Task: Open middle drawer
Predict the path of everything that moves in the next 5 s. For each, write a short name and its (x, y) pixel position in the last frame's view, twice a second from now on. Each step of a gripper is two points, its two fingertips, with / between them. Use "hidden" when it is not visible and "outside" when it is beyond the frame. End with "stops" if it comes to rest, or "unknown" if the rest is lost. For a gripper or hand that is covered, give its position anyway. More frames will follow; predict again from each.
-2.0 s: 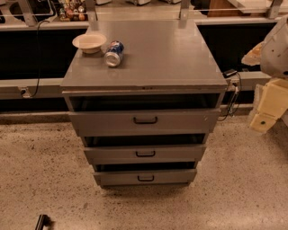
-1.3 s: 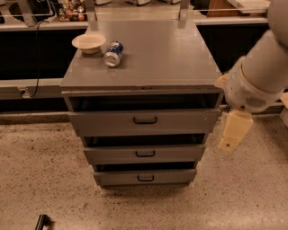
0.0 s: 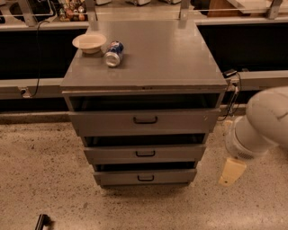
robot gripper: (224, 123)/(223, 184) (220, 130)/(218, 189) (216, 142)/(210, 194) (210, 143)/(204, 193) (204, 145)/(198, 193) (200, 140)/(186, 185) (198, 138)/(183, 182) (191, 137)/(181, 182) (185, 138)/(178, 182) (182, 140)/(180, 183) (182, 138)/(182, 180)

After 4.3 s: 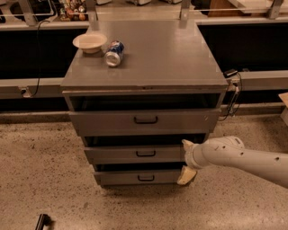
grey drawer with black handle: (145, 152) (145, 152) (145, 152) (145, 152) (145, 153) (145, 154) (145, 157) stops
robot gripper: (183, 140)/(179, 183) (182, 139)/(181, 181) (181, 138)/(181, 176) (179, 137)/(180, 170) (179, 140)/(179, 166) (179, 145)/(179, 163) (179, 151)/(179, 165) (179, 152)/(180, 169) (180, 144)/(182, 175) (180, 141)/(183, 181) (179, 149)/(180, 182)

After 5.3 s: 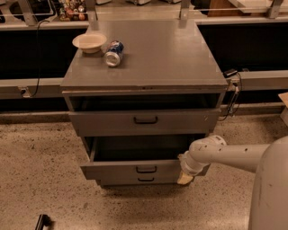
grey drawer with black handle: (145, 159) (146, 162) (146, 165) stops
robot gripper: (178, 156)/(178, 183) (178, 164)/(178, 180) (177, 170)/(178, 183) (175, 170)/(179, 188) (173, 162)/(182, 196) (169, 156)/(185, 199) (163, 153)/(185, 195) (163, 155)/(175, 179) (167, 157)/(173, 170) (173, 159)/(176, 165) (176, 161)/(177, 164)

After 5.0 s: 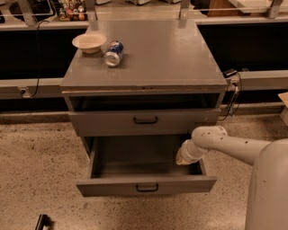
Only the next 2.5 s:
grey drawer with black handle: (146, 167) (146, 167) (146, 167) (146, 167) (146, 170) (147, 172)
robot gripper: (176, 161)/(177, 164) (176, 162)/(178, 165) (176, 165)/(177, 168) (178, 170)/(180, 172) (182, 176)/(184, 179) (184, 181)/(186, 184)

